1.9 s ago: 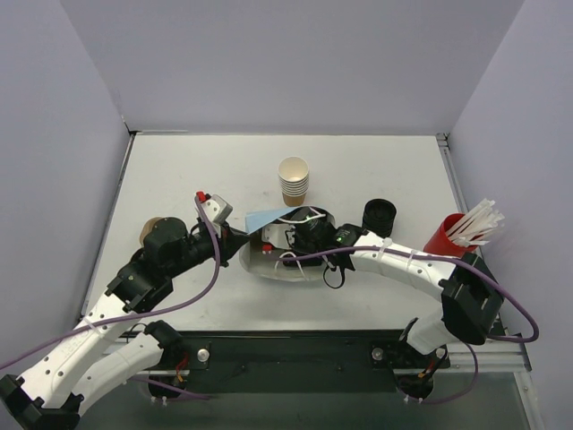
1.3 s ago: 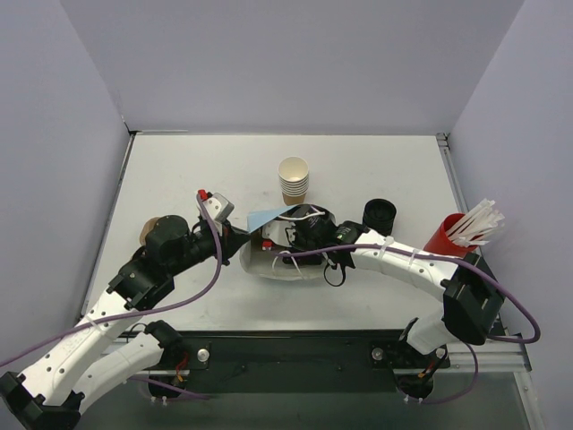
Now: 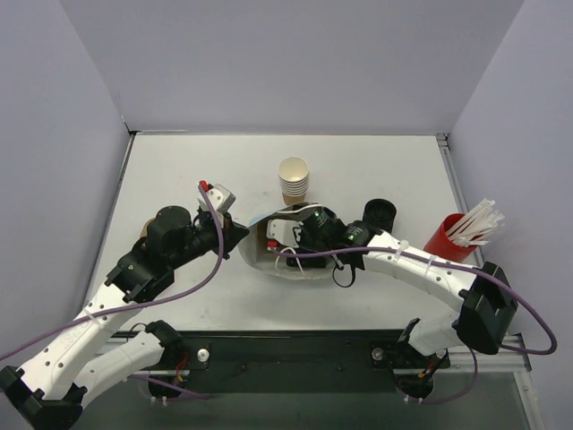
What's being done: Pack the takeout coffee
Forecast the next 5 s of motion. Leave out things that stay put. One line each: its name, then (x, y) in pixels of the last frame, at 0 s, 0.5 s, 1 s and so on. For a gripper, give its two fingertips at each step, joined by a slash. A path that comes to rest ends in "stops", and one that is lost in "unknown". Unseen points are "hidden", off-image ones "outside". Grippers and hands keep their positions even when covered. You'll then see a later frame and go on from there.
robot's left gripper: (248, 229)/(248, 229) (247, 228)/(247, 228) (244, 223)/(244, 223) (242, 227)/(242, 227) (241, 227)/(241, 227) (241, 227)/(241, 227) (241, 226)/(241, 226) (241, 219)/(246, 221) (237, 206)/(251, 214) (230, 196)/(250, 206) (213, 190)/(246, 201)
robot's right gripper: (310, 250)/(314, 219) (308, 251)/(313, 220) (306, 253)/(311, 223) (302, 258)/(308, 229) (299, 259)/(306, 231) (297, 258)/(305, 233) (294, 250)/(303, 231) (297, 244)/(304, 230) (297, 223)/(305, 210) (298, 213)/(307, 202) (306, 181)/(322, 169)

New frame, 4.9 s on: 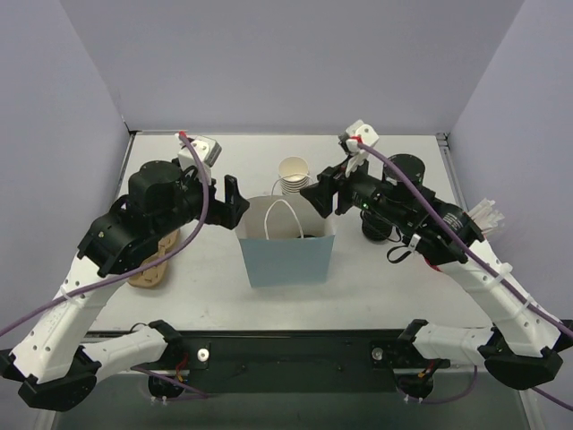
white wrapped straw: (466, 227) (466, 227) hidden hidden hidden hidden hidden (488, 217) (460, 197) (390, 193) (345, 213)
robot's left gripper: (215, 190)/(248, 203) (196, 186)/(232, 193) (213, 204)/(246, 210) (214, 225)/(245, 235) (210, 222)/(242, 234) (208, 220)/(241, 233) (208, 217)/(241, 231) (203, 215)/(237, 231) (199, 216)/(233, 232) (198, 205)/(234, 220) (195, 201)/(232, 216)
robot's right gripper: (303, 189)/(316, 178) (375, 150)/(399, 151) (465, 207)/(483, 219) (456, 242)/(469, 251) (451, 233)/(462, 241) (457, 232)/(462, 235) (464, 231)/(464, 231) (497, 208)/(497, 208) (490, 196)/(490, 196) (410, 195)/(410, 195) (387, 215)/(387, 215)

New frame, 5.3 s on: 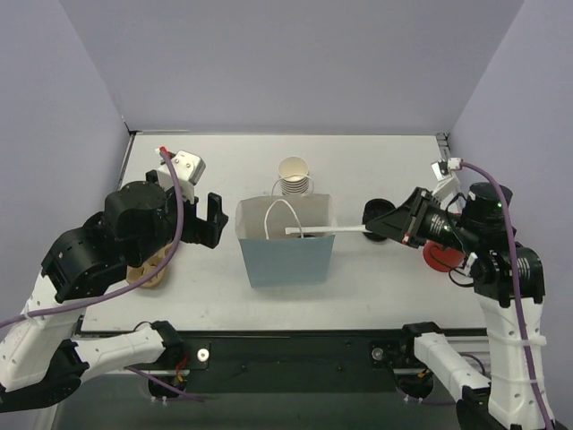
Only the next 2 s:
white wrapped straw: (330, 229) (291, 236) hidden hidden hidden
robot's left gripper: (189, 201)/(227, 217) (181, 204)/(220, 217) (187, 200)/(225, 213) (194, 182)/(230, 192) (203, 180)/(240, 189)
robot's right gripper: (367, 224)/(367, 224) (321, 201)/(334, 207) (351, 182)/(377, 195) (378, 193)/(410, 207) (377, 193)/(409, 205)

